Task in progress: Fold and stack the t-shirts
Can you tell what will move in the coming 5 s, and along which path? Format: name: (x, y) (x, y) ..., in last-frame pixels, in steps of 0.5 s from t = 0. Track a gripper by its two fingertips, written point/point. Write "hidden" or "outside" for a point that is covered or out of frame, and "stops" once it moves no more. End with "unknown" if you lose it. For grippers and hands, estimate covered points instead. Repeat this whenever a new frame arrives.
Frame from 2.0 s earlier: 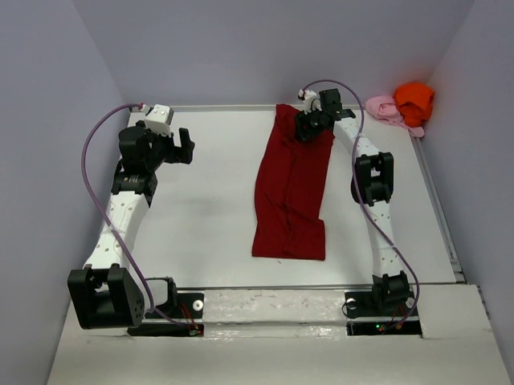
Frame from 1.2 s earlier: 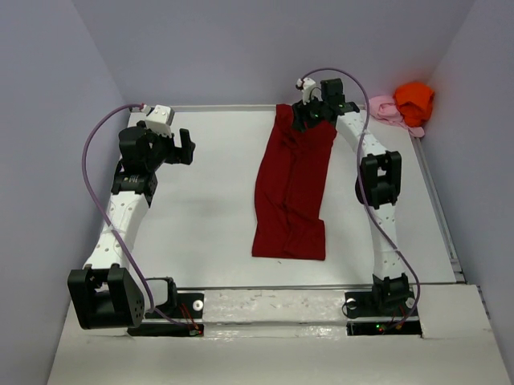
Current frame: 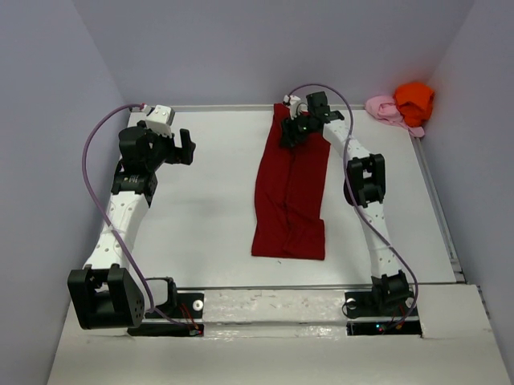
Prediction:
robot's left gripper: (168, 138)/(195, 144) (168, 139)/(194, 145) (170, 138)/(196, 144) (206, 161)/(223, 172) (231, 193)/(241, 211) (224, 195)/(237, 217) (237, 209)/(245, 234) (250, 224)/(253, 250) (252, 229)/(251, 255) (254, 226)/(254, 251) (253, 238)/(253, 243)
robot's right gripper: (279, 144)/(287, 138) (284, 132)/(292, 122) (288, 120)/(297, 110) (319, 197)/(326, 182) (327, 223)/(330, 211) (328, 222)/(331, 210) (318, 237)/(319, 224) (310, 253)/(309, 241) (309, 259)/(307, 246) (309, 261)/(307, 248) (307, 254)/(307, 249)

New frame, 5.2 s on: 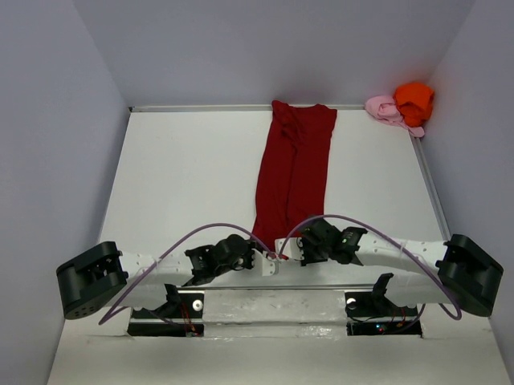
dark red t-shirt: (292, 180) (293, 175) (294, 168) (295, 161) (296, 157) (295, 154) (295, 152) stops
robot's left gripper: (254, 241)/(254, 241) (253, 233)/(253, 233) (247, 204)/(247, 204) (253, 189)/(253, 189) (256, 162)/(256, 162) (252, 146)/(252, 146) (263, 145)/(263, 145) (254, 132)/(265, 151) (228, 121)/(245, 140) (221, 132)/(240, 149) (222, 135)/(242, 151)
robot's right gripper: (308, 250)/(308, 250) (310, 242)/(310, 242) (308, 219)/(308, 219) (308, 182)/(308, 182) (313, 163)/(313, 163) (314, 152)/(314, 152) (323, 154)/(323, 154) (326, 154)/(335, 144) (326, 159)/(335, 148) (326, 183)/(332, 174) (323, 192)/(326, 187)

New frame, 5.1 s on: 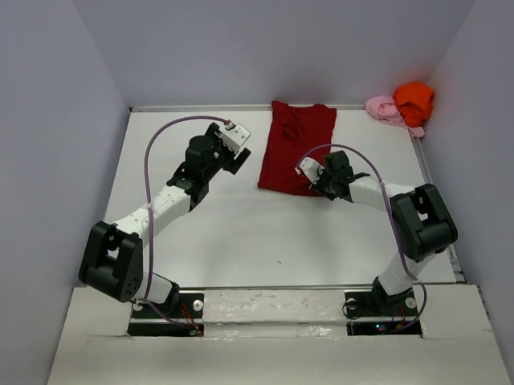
dark red t-shirt: (298, 150) (298, 150) (298, 150) (298, 149) (299, 146) (295, 176) (293, 193) (295, 178) (293, 168) (299, 162) (299, 162)
robot's left gripper: (223, 136)/(242, 152) (225, 137)/(245, 154) (226, 141)/(245, 157) (217, 139)/(238, 153) (212, 138)/(234, 151) (212, 140)/(234, 153) (212, 140)/(234, 153) stops
robot's right gripper: (323, 192)/(326, 187) (326, 193)/(326, 193) (327, 206)/(331, 197) (298, 203)/(301, 190) (290, 180)/(290, 180) (286, 213)/(286, 212) (289, 225)/(289, 224) (294, 172)/(295, 171) (295, 144)/(295, 143) (310, 141)/(317, 128) (315, 151)/(322, 138)

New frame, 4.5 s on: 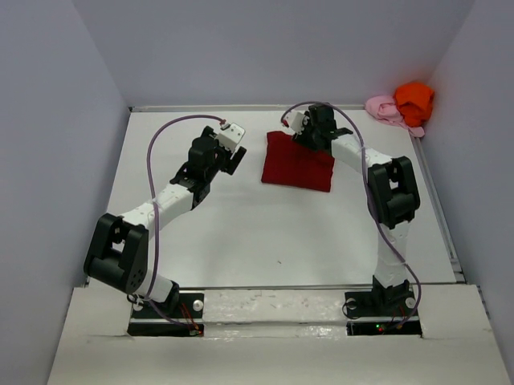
robot's left gripper: (214, 141)/(235, 154) (216, 142)/(237, 155) (219, 143)/(239, 157) (220, 143)/(240, 157) (219, 143)/(239, 157) (219, 143)/(239, 157) (219, 143)/(239, 157) (221, 144)/(241, 158) (223, 156)/(239, 172) (205, 152)/(224, 164) (206, 147)/(227, 159)
robot's right gripper: (310, 141)/(317, 128) (315, 151)/(322, 138) (332, 139)/(340, 128) (329, 140)/(337, 129) (322, 147)/(327, 136) (308, 151)/(308, 150) (306, 149)/(313, 134) (319, 135)/(332, 117) (316, 191)/(324, 174) (288, 197)/(294, 179) (287, 177)/(288, 174)

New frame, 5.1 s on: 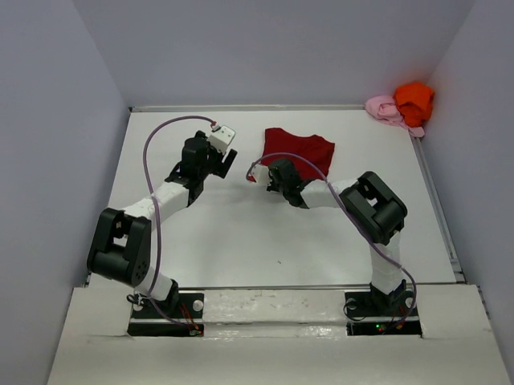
robot's left gripper: (207, 148)/(227, 160) (225, 154)/(241, 162) (250, 161)/(258, 160) (256, 163)/(263, 157) (274, 172)/(281, 165) (270, 180)/(279, 173) (272, 179)/(281, 173) (278, 179)/(286, 172) (264, 171)/(271, 164) (267, 174)/(275, 167) (275, 177)/(283, 171)
robot's right gripper: (289, 175)/(289, 175) (293, 172)/(293, 172) (297, 173)/(297, 173) (299, 172)/(299, 172) (299, 172)/(299, 172) (299, 172)/(299, 172) (300, 167)/(300, 167) (300, 169)/(300, 169) stops

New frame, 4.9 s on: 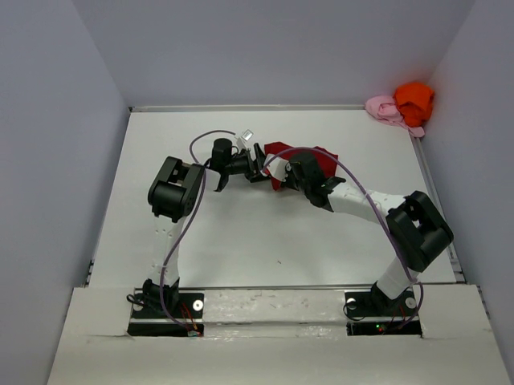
robot's left gripper: (273, 176)/(281, 170) (276, 178)/(283, 173) (275, 179)/(283, 175) (275, 180)/(279, 177) (255, 168)/(262, 163) (249, 160)/(256, 155) (249, 161)/(256, 156) (249, 162)/(256, 157) (254, 171)/(261, 165) (264, 180)/(272, 176) (266, 184)/(274, 180)
robot's right gripper: (299, 172)/(299, 172) (299, 167)/(299, 167) (299, 167)/(299, 167) (298, 170)/(298, 170) (301, 180)/(301, 180) (299, 191)/(302, 181) (289, 211)/(290, 199) (283, 204)/(284, 194) (282, 198)/(282, 198) (281, 191)/(281, 191) (282, 189)/(282, 189)

